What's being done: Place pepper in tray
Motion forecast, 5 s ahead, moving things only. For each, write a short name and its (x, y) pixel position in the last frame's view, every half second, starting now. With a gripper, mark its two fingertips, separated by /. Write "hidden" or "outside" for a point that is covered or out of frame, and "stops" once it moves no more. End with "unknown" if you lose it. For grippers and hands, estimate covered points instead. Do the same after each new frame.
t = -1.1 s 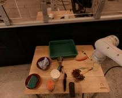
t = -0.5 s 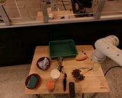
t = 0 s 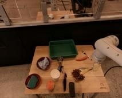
robot's right gripper: (94, 71)/(91, 57) (94, 71)/(91, 57) (94, 70)/(91, 56) (93, 65)/(88, 53) (92, 65)/(87, 53) (89, 64)/(85, 52) (86, 63)/(82, 52) (85, 62)/(81, 53) (85, 63)/(81, 54) (84, 60)/(82, 57) (83, 59)/(83, 58)

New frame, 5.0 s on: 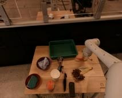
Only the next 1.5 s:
red chili pepper: (82, 58) (83, 55) (77, 50) (67, 48)
robot's right gripper: (83, 59)/(83, 58) (86, 55)/(86, 55) (79, 49)/(79, 48) (67, 48)/(66, 47)

